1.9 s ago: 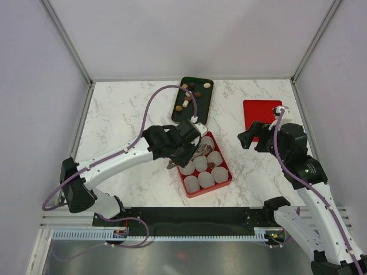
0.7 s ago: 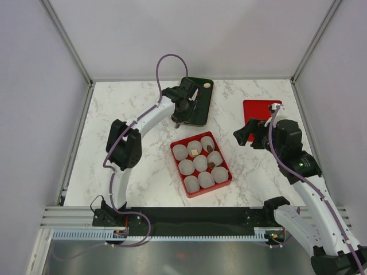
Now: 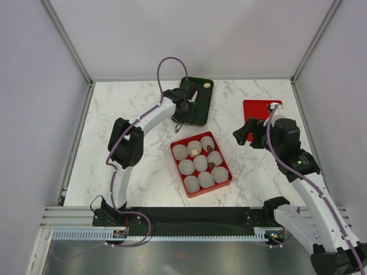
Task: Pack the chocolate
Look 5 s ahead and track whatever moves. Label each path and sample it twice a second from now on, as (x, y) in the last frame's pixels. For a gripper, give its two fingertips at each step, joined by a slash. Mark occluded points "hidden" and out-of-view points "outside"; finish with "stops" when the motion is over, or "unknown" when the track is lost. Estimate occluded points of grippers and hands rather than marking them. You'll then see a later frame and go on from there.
metal tongs: (187, 112) (183, 113) (176, 124) (167, 145) (166, 154) (167, 154) (166, 155) (166, 153) (174, 128) (177, 113) (178, 113)
dark oval chocolate: hidden hidden hidden (183, 129) (182, 140) (183, 141) (182, 147) (181, 155) stops
robot's left gripper: (181, 121)/(186, 122) (179, 120)/(183, 121) (169, 126)/(174, 128) (161, 153)/(166, 156) (159, 159)/(164, 162) (161, 158)/(166, 161) (159, 158)/(165, 161) (158, 158)/(165, 161) (166, 133)/(173, 136) (168, 121)/(175, 124) (169, 122)/(176, 124)

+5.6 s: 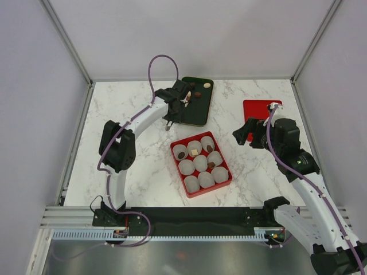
metal tongs: (178, 113) (173, 113) (179, 155) (176, 166) (179, 167) (182, 166) (186, 145) (182, 118) (181, 112) (180, 109) (178, 114)
golden caramel chocolate: hidden hidden (199, 144) (196, 155) (199, 158) (201, 166) stops
robot's left gripper: (170, 120)/(175, 122) (168, 120)/(173, 121) (173, 157)/(177, 161) (169, 169)/(173, 172) (173, 169)/(177, 172) (174, 168)/(179, 173) (177, 152)/(184, 156) (173, 121)/(180, 124) (171, 115)/(178, 118) (173, 116)/(179, 118) (172, 120)/(177, 122)

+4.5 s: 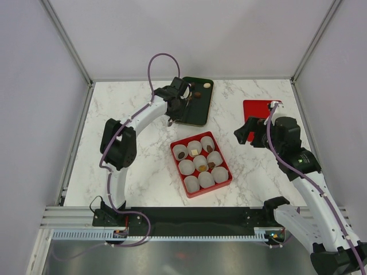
metal tongs: (180, 109) (178, 114) (174, 120) (172, 145) (167, 162) (166, 169) (167, 170) (168, 166) (170, 162) (177, 137) (176, 103)
white rectangular chocolate: hidden hidden (185, 109) (189, 132) (187, 149) (186, 158) (186, 162) stops
robot's left gripper: (173, 116)/(179, 118) (172, 120)/(177, 122) (168, 121)/(172, 122) (167, 148)/(172, 151) (159, 167)/(163, 169) (160, 172)/(164, 175) (159, 172)/(165, 176) (160, 169)/(166, 172) (162, 166)/(168, 170) (170, 140)/(177, 143) (170, 110)/(177, 112)

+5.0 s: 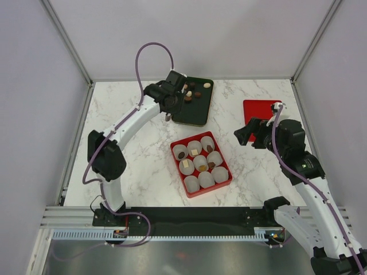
metal tongs: (176, 103) (179, 103) (182, 104) (181, 108) (180, 110) (180, 110) (184, 125) (189, 150) (188, 169) (191, 174) (194, 173)
brown milk chocolate: (188, 99) hidden hidden (188, 99) hidden hidden hidden (212, 139) (215, 161) (215, 169) (219, 173)
robot's left gripper: (170, 110)/(177, 112) (174, 110)/(181, 112) (176, 111)/(182, 113) (174, 116)/(180, 118) (174, 115)/(181, 117) (175, 116)/(180, 117) (175, 115)/(180, 117) (179, 160)/(183, 163) (179, 174)/(183, 178) (183, 176)/(187, 180) (187, 173)/(192, 178)

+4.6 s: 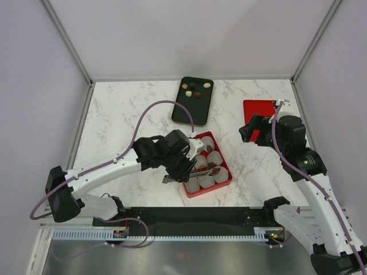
metal tongs: (192, 175) (195, 173) (197, 162) (188, 121) (185, 101) (190, 103) (189, 104) (188, 106) (186, 112) (187, 128) (186, 156)
brown milk chocolate: (216, 171) (220, 174) (222, 175) stops
brown oval chocolate: (197, 95) (197, 95) (197, 95) (197, 95) (197, 95) (197, 95) (197, 95) (197, 95) hidden (204, 117) (208, 147)
robot's left gripper: (184, 176)/(188, 180) (188, 173)/(193, 178) (188, 165)/(193, 170) (174, 119)/(181, 121) (182, 106)/(188, 108) (184, 108)/(191, 111) (183, 107)/(190, 110) (185, 109)/(190, 111) (180, 112)/(185, 114) (179, 129)/(185, 132) (178, 163)/(182, 167)
robot's right gripper: (241, 129)/(260, 131) (241, 129)/(261, 131) (241, 129)/(261, 131) (238, 130)/(257, 132) (234, 128)/(253, 130) (234, 128)/(252, 130) (234, 126)/(252, 128) (234, 126)/(253, 128) (236, 124)/(254, 126) (237, 126)/(256, 127) (239, 128)/(257, 129)

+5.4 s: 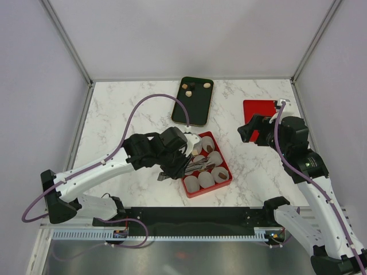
metal tongs: (183, 170) (182, 175) (183, 175) (184, 166) (180, 125) (184, 105) (185, 104) (185, 106) (183, 110) (179, 120) (177, 129)
brown oval chocolate: (206, 162) (205, 169) (205, 175) stops
white round chocolate: (188, 93) (188, 93) (188, 93) (188, 93) hidden hidden hidden hidden hidden (190, 111) (192, 115)
robot's left gripper: (178, 171)/(183, 175) (175, 176)/(179, 181) (175, 177)/(180, 183) (176, 174)/(181, 180) (174, 129)/(182, 132) (177, 108)/(185, 111) (178, 110)/(186, 112) (178, 110)/(184, 112) (178, 113)/(184, 115) (173, 124)/(178, 126) (170, 142)/(175, 145)

